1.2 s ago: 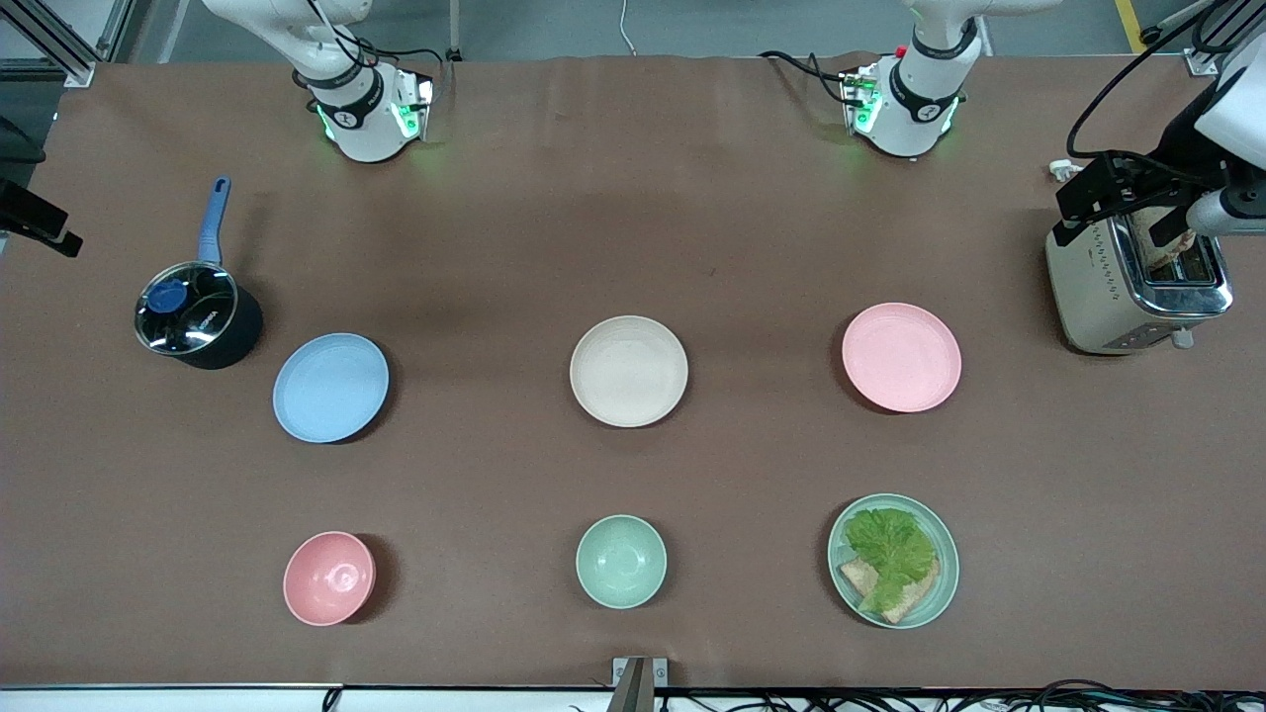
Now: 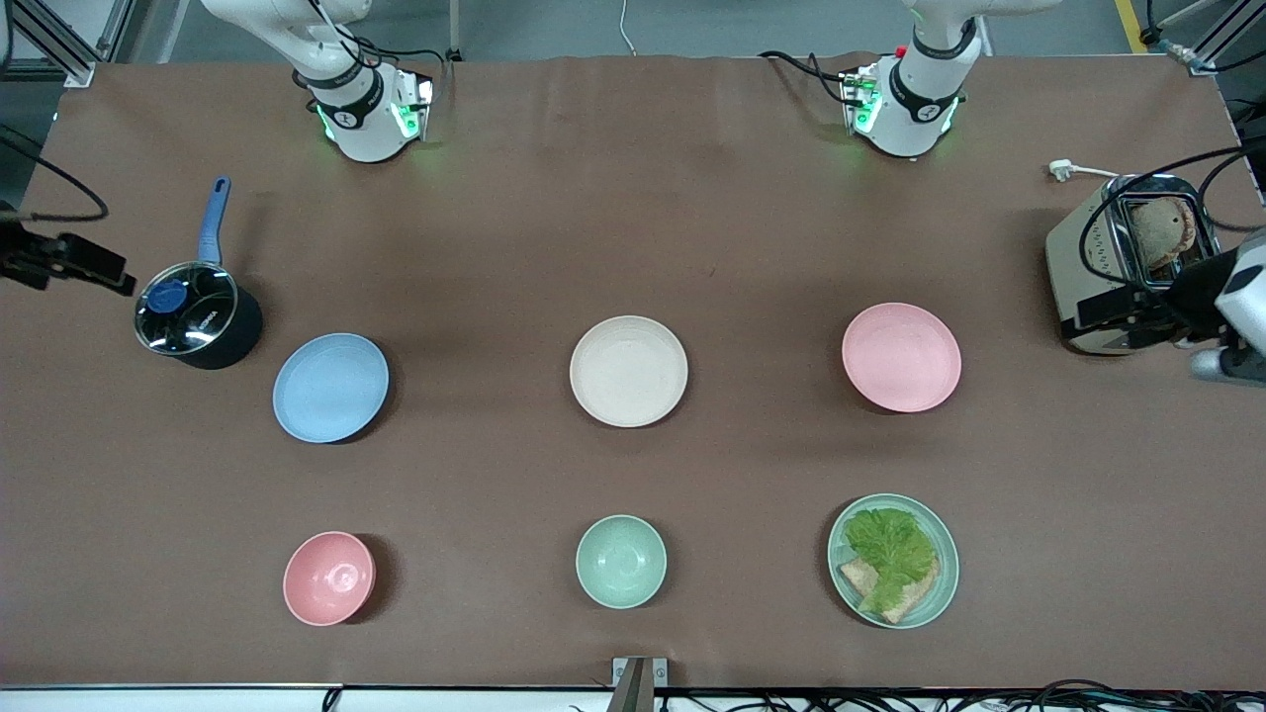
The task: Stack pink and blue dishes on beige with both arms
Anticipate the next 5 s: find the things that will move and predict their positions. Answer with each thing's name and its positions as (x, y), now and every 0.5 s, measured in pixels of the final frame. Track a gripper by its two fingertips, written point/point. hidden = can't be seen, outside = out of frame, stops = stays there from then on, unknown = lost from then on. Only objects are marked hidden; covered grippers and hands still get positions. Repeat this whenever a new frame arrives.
pink plate: (902, 358) (902, 358) (902, 358) (902, 360) (897, 357) (843, 340) (701, 328) (644, 351) (630, 365) stops
blue plate: (330, 388) (330, 388) (330, 388) (330, 388) (329, 387) (314, 385) (290, 389) (367, 391) (466, 392) (539, 367) (588, 357)
robot's left gripper: (1065, 332)/(1126, 341) (1001, 372)/(1050, 385) (955, 372)/(988, 382) (949, 371)/(963, 375) (960, 372)/(962, 373) (907, 353)/(910, 354) (753, 333)/(755, 333) (690, 357)/(692, 357) (668, 367)/(689, 369) (677, 381)/(733, 387) (871, 324)/(944, 328)
robot's right gripper: (49, 282)/(129, 288) (189, 364)/(245, 368) (244, 384)/(284, 381) (269, 390)/(302, 385) (286, 388)/(298, 385) (271, 381)/(273, 380) (230, 375)/(231, 375) (310, 370)/(312, 371) (407, 372)/(410, 373) (486, 352)/(489, 352) (538, 331)/(541, 331)

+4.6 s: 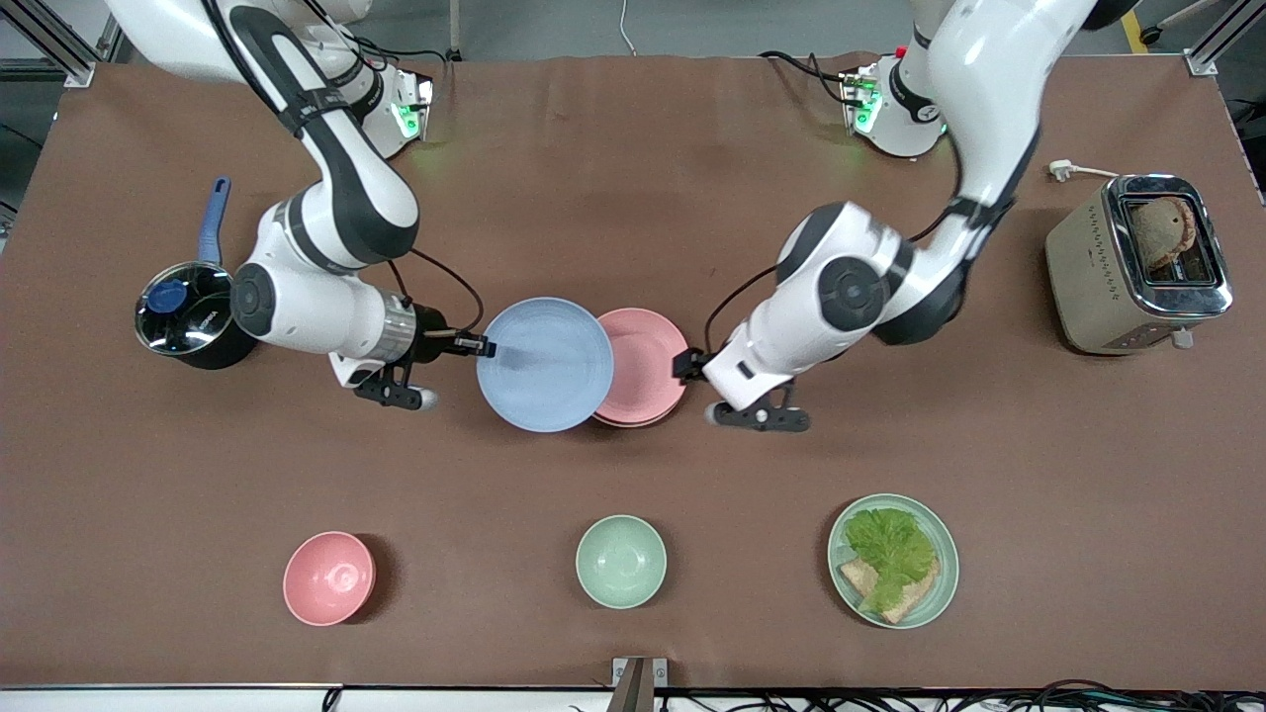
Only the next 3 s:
blue plate: (546, 364) (593, 356) (633, 350) (635, 351) (633, 361) stops
robot's left gripper: (687, 377)/(744, 383) (894, 316)/(968, 320) (1031, 248)/(1112, 249) (1098, 225)/(1187, 228) stops
robot's right gripper: (490, 349)/(493, 349) (545, 331)/(548, 331) (581, 336)/(584, 337) (583, 337)/(588, 337) (561, 345)/(588, 349) (425, 352)/(478, 356) (155, 310)/(223, 324)

